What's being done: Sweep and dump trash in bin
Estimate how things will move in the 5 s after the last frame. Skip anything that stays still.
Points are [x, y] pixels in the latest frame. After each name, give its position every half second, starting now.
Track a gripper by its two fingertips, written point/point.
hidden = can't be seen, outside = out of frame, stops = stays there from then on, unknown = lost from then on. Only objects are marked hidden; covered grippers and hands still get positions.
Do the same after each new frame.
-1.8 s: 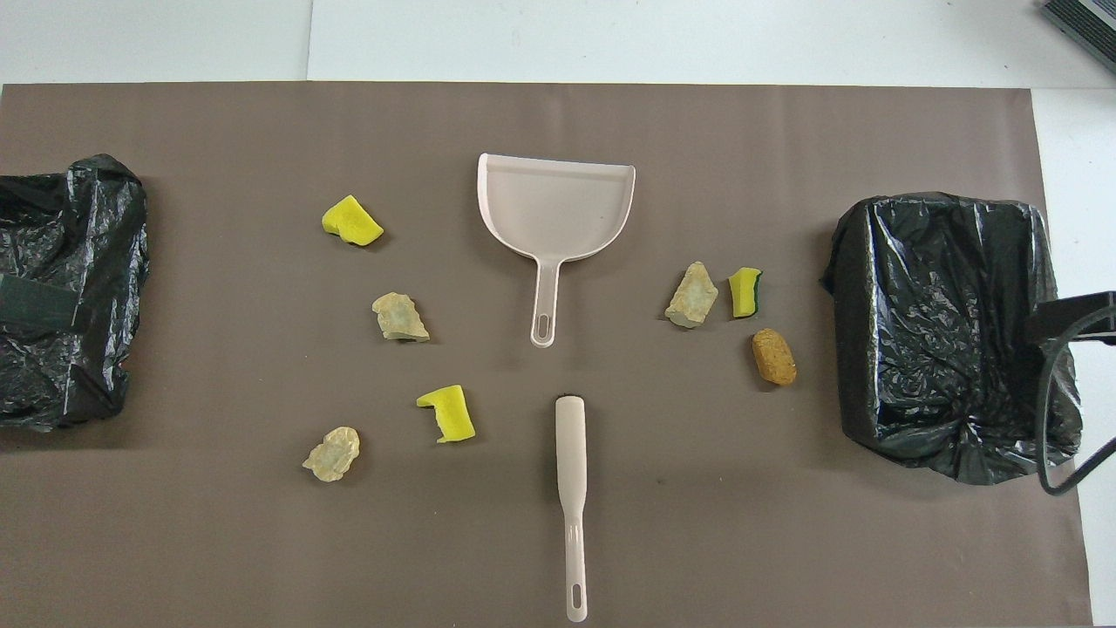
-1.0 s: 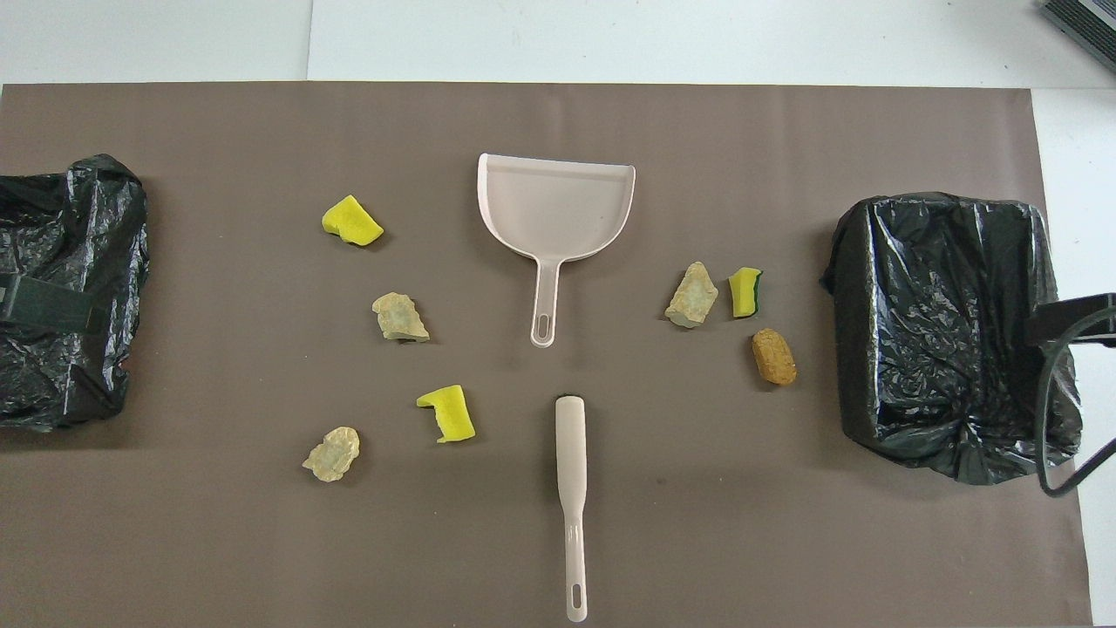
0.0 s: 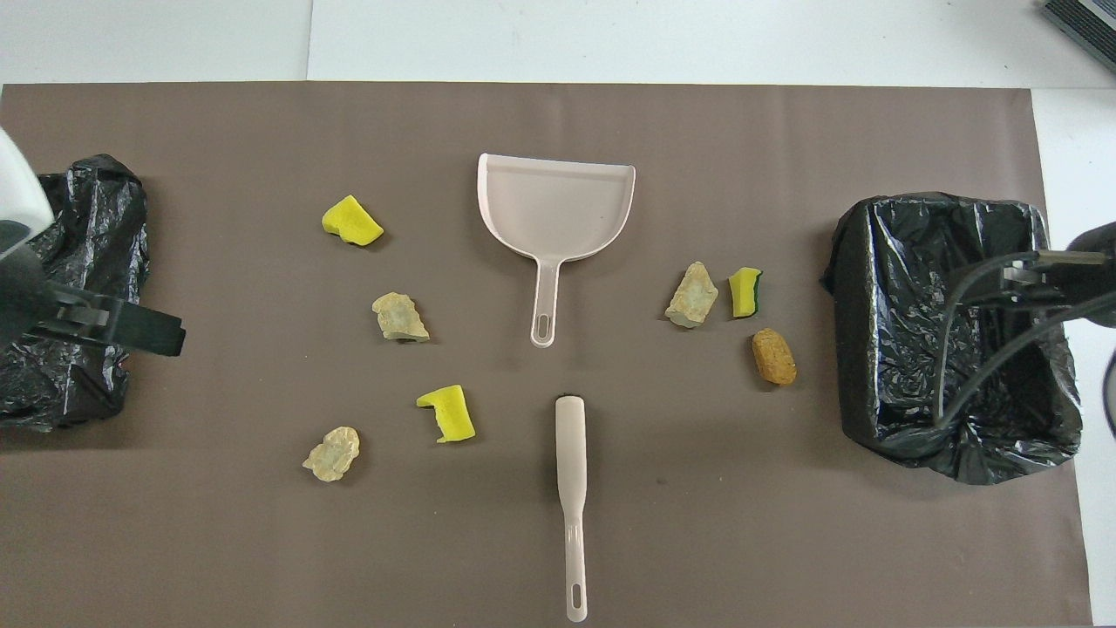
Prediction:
beige dustpan: [555, 232] [555, 232] [555, 232] [555, 232] [555, 232] [558, 232] [577, 227] [658, 202] [694, 201] [650, 261] [619, 318]
beige hand brush: [572, 506] [572, 506] [572, 506] [572, 506] [572, 506] [571, 506] [554, 500] [458, 393] [349, 278] [271, 223] [265, 235]
yellow sponge chunk: [352, 220] [352, 220] [352, 220] [352, 220] [352, 220] [352, 220] [352, 220] [352, 220] [352, 220] [352, 220] [377, 241]
robot's left gripper: [177, 341]/[70, 323] [415, 415]/[326, 392] [546, 495]/[471, 473] [596, 535]/[529, 518] [598, 538]/[540, 526] [579, 529]/[561, 526] [566, 525]/[548, 522] [470, 429]/[451, 424] [356, 305]/[338, 298] [238, 239]/[223, 231] [238, 243]/[225, 232]
robot's right gripper: [1045, 309]/[949, 300] [859, 247]/[782, 228] [692, 275]/[626, 255] [616, 291]/[552, 273] [584, 300]/[520, 287] [570, 310]/[524, 303] [570, 312]/[548, 308] [659, 273]/[635, 269] [792, 274]/[770, 282] [758, 297]/[749, 319] [726, 360]/[721, 383]

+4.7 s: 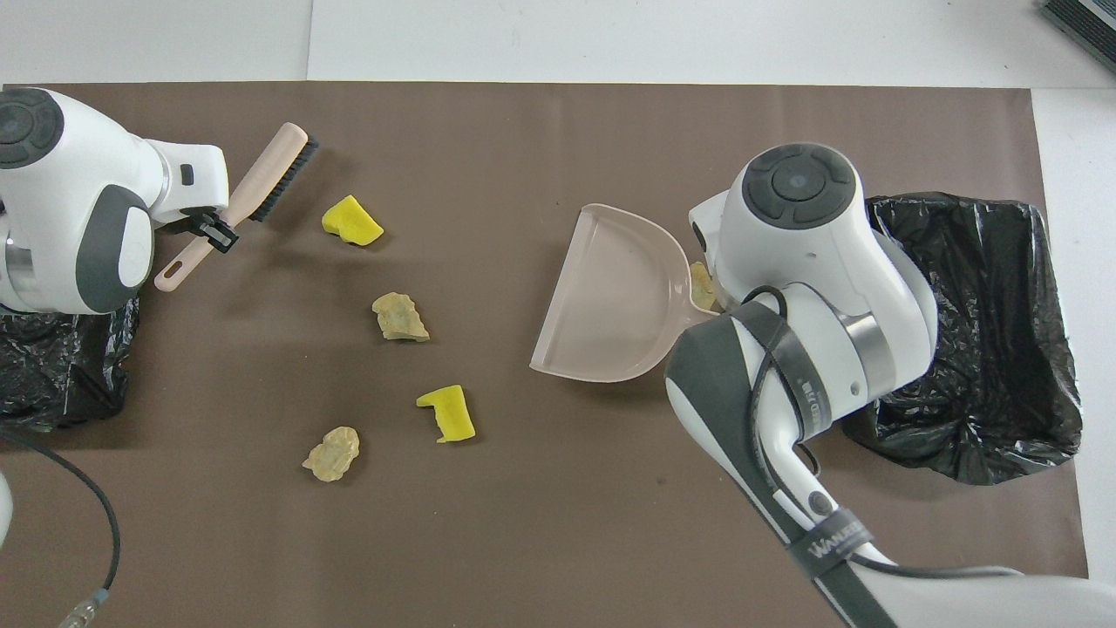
beige dustpan: [626, 298] [614, 336] [602, 373] [591, 405] [591, 405] [591, 405] [589, 422] [585, 427] stops
beige hand brush: [239, 204] [287, 261] [336, 318] [390, 375] [480, 433] [499, 467] [392, 475] [274, 495] [284, 502] [418, 502] [524, 511]
yellow sponge chunk: [352, 220] [398, 260] [444, 301] [490, 338] [540, 357] [545, 380] [440, 380] [314, 398] [307, 402] [430, 394] [515, 405]
pale pastry chunk: [399, 318] [415, 335] [430, 352] [458, 375] [559, 436] [578, 449] [575, 462] [572, 465] [567, 464] [578, 459] [593, 451]
L-shaped yellow sponge piece: [448, 413] [448, 413] [448, 413] [454, 421] [496, 468] hidden [497, 431] [485, 436] [490, 436] [524, 425] [562, 409]
rounded pale pastry piece: [331, 454] [331, 454] [331, 454] [331, 454] hidden hidden hidden [331, 454] [365, 452] [462, 446] hidden
robot's left gripper: [228, 232]/[213, 222] [260, 266]/[248, 255] [302, 339]/[292, 327] [377, 396]/[366, 383] [460, 459]/[448, 446] [475, 497]/[461, 483] [373, 500]/[355, 491] [251, 512]/[231, 512] [277, 525]/[258, 527] [433, 524]/[415, 523] [535, 538]/[517, 534]
robot's right gripper: [746, 319]/[739, 341] [733, 392]/[728, 415] [714, 416]/[708, 439] [703, 428]/[697, 451] [701, 428]/[694, 451] [700, 429]/[693, 452] [698, 418]/[697, 442] [684, 419]/[683, 442] stops

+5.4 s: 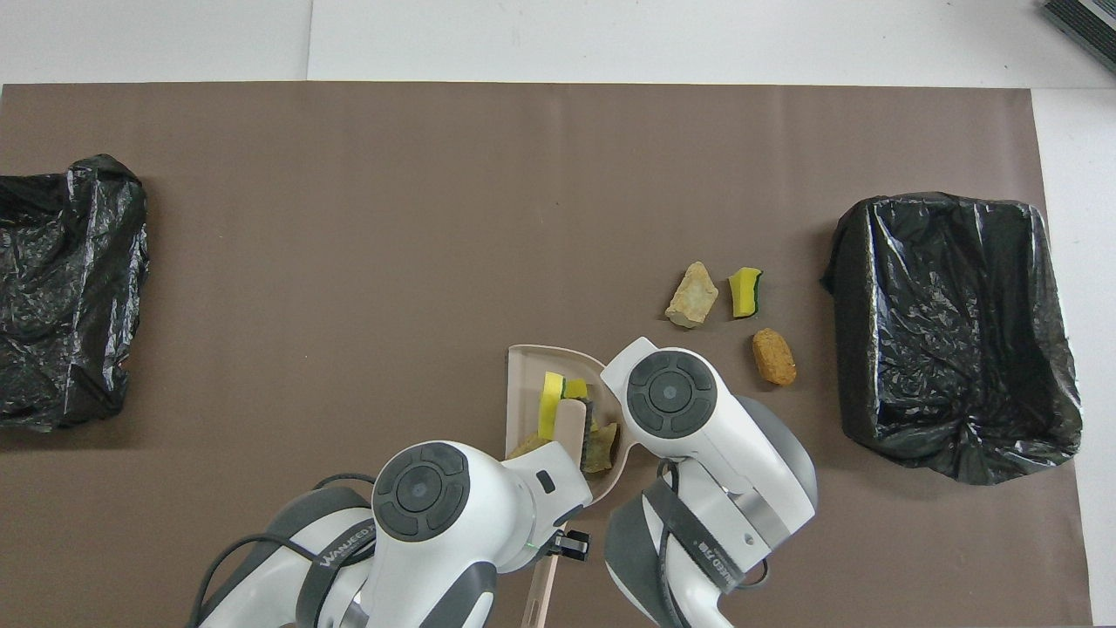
beige dustpan: [579, 429] [579, 429] [579, 429] [596, 424] [675, 383] [879, 327] [1039, 302] [1080, 311] [1093, 321] [1112, 331] [1069, 319]
beige hand brush: [553, 515] [579, 581] [579, 612] [527, 613] [504, 611] [521, 605] [529, 599] [520, 587] [516, 577] stops
yellow sponge chunk: [555, 403] [568, 458] [564, 483] [578, 484] [653, 448] [856, 398] [1025, 370] [1047, 375] [1016, 386] [979, 393] [985, 389]
pale pastry chunk: [595, 448] [595, 447] [592, 448] [609, 445] [688, 412] [888, 366] [1052, 335] [1084, 337] [1048, 355] [993, 367] [997, 352]
L-shaped yellow sponge piece: [570, 401] [557, 413] [556, 413] [574, 408] [652, 366] [851, 311] [1013, 285] [1047, 294] [1023, 312] [991, 330] [990, 328]
rounded pale pastry piece: [532, 455] [532, 462] [530, 460] [546, 453] [617, 408] [812, 355] [973, 333] [1007, 341] [976, 343] [937, 340] [938, 342]
robot's left gripper: [561, 541]/[544, 537] [585, 619]/[566, 615] outside outside outside outside outside [535, 618]/[516, 618] [528, 563]/[483, 563] [495, 463]/[422, 457] [392, 376]/[305, 360]
robot's right gripper: [681, 420]/[681, 443] [682, 421]/[682, 444] [683, 422]/[682, 444] [688, 423]/[687, 446] [788, 408]/[783, 433] [1018, 362]/[1014, 388] outside outside outside outside outside

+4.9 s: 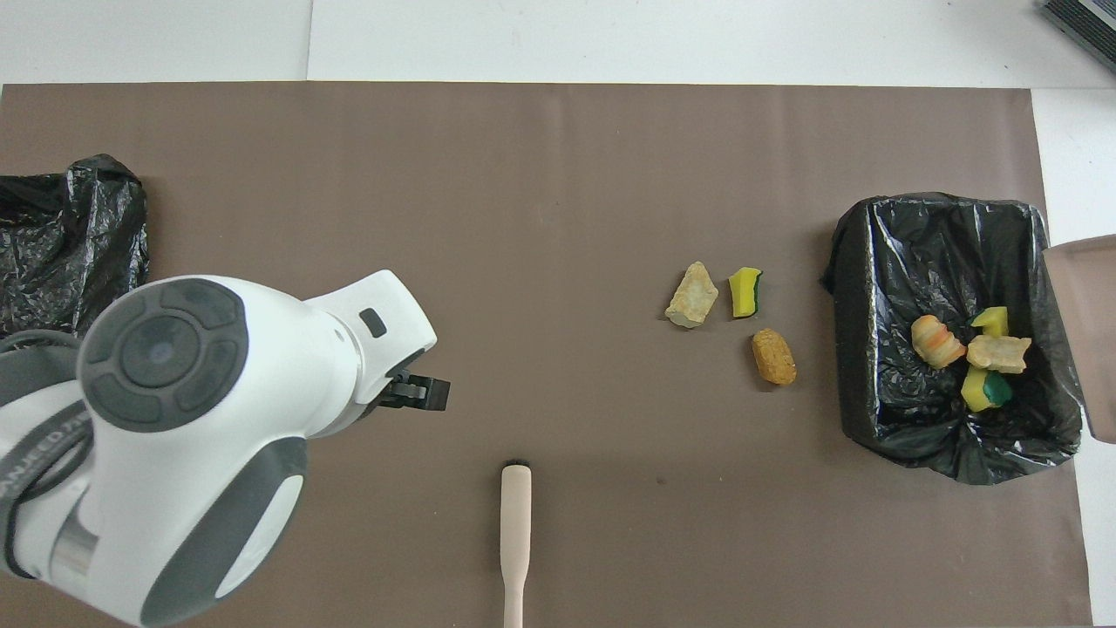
beige dustpan: [1114, 337] [925, 261] [747, 204] [620, 205] [547, 235] [523, 250] stops
robot's left gripper: [422, 390]/[338, 376] [281, 346]/[183, 328] [209, 328]/[105, 316] [193, 324]/[86, 312] [175, 320]/[67, 312] [141, 317]/[32, 315] [140, 306]/[31, 303] [243, 238]/[147, 227] [423, 226]/[349, 205] [511, 281]/[450, 256] [537, 301]/[477, 281]
robot's right gripper: outside outside [832, 293]/[810, 311] [630, 299]/[606, 299] [520, 336]/[498, 332] [521, 348]/[483, 344] [540, 417]/[466, 413] [531, 559]/[459, 557] outside/[487, 626] outside outside

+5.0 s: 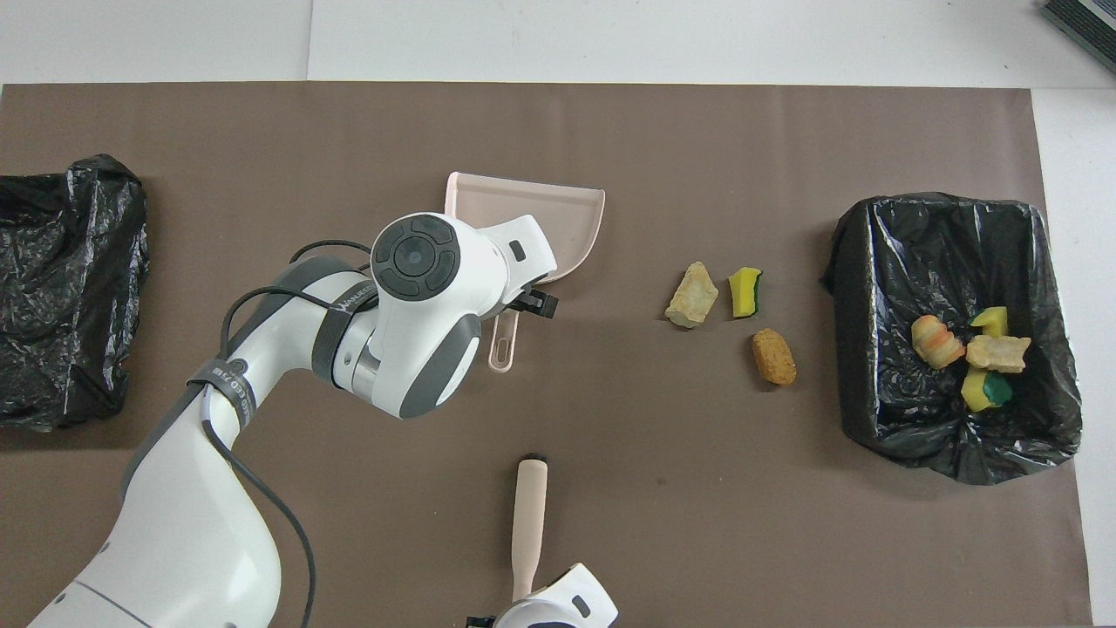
beige dustpan: [521, 251] [537, 249] [534, 240] [519, 265] [514, 305] [535, 337] [528, 339] stops
beige hand brush: [525, 565] [620, 528] [758, 453] [822, 394] [775, 392] [657, 377] [642, 372] [696, 338] [684, 343] [617, 381] [660, 407]
wedge-shaped pastry piece: [692, 297] [692, 297] [692, 297] [692, 297] [689, 297] [600, 270] [595, 270] [593, 270] [584, 273] [558, 281] [548, 284]
small yellow-green sponge piece: [745, 291] [745, 291] [745, 291] [745, 291] [727, 290] [633, 274] [638, 275] [639, 275] [616, 292] [563, 338] [542, 356]
brown oval nugget: [774, 356] [774, 356] [774, 356] [774, 356] [729, 366] [624, 389] [617, 397] [616, 402] [616, 400] hidden [614, 380]
robot's left gripper: [538, 301]/[478, 281] [530, 309]/[502, 299] [508, 301]/[489, 291] [453, 301]/[442, 282] [442, 330]/[438, 308] [460, 355]/[457, 333] [457, 360]/[454, 339] stops
robot's right gripper: outside/[509, 626] [593, 606]/[572, 603] [783, 517]/[759, 517] [870, 434]/[849, 438] [796, 434]/[777, 438] [677, 436]/[659, 438] [629, 429]/[612, 431] [745, 382]/[725, 386] [716, 366]/[699, 372] [636, 432]/[619, 438] [686, 462]/[666, 467]

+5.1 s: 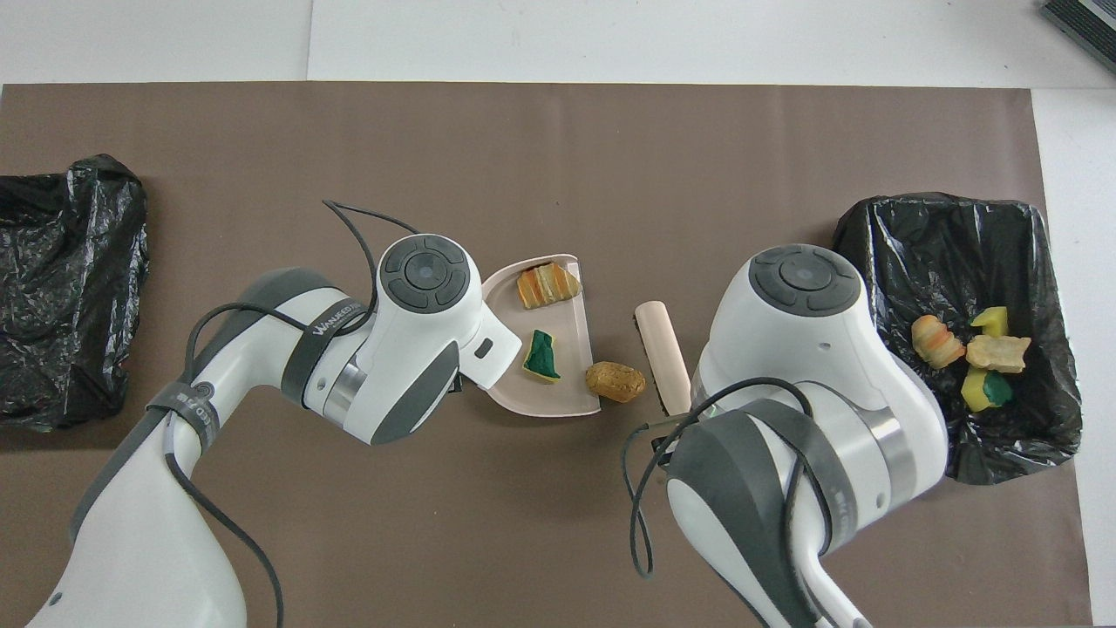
beige dustpan: [521, 338] [520, 338] [517, 337] [493, 323] [404, 288] [200, 254] [45, 255] hidden hidden hidden hidden
beige hand brush: [678, 412] [690, 451] [607, 444] [593, 438] [583, 460] [582, 503] [581, 512] stops
wedge-shaped pastry piece: [548, 284] [544, 283] [540, 281] [515, 268] [433, 235] [234, 198] [53, 198] hidden [2, 239] [49, 215] [49, 215]
small yellow-green sponge piece: [542, 356] [539, 356] [513, 360] [480, 347] [390, 311] [190, 285] hidden hidden hidden hidden hidden
brown oval nugget: [614, 380] [619, 365] [563, 341] [524, 323] [439, 291] [239, 260] [56, 271] hidden hidden hidden [47, 274]
robot's left gripper: [450, 360]/[447, 338] [447, 361]/[444, 339] [444, 361]/[441, 340] [426, 352]/[423, 331] [333, 308]/[331, 286] [112, 287]/[110, 262] outside outside outside outside outside
robot's right gripper: [711, 470]/[690, 474] [717, 503]/[698, 505] [610, 499]/[592, 500] [588, 496]/[569, 496] [598, 517]/[577, 516] [591, 568]/[572, 568] [595, 570]/[576, 570] [587, 572]/[568, 572] [587, 569]/[566, 569] [603, 531]/[546, 531] [703, 384]/[634, 381]

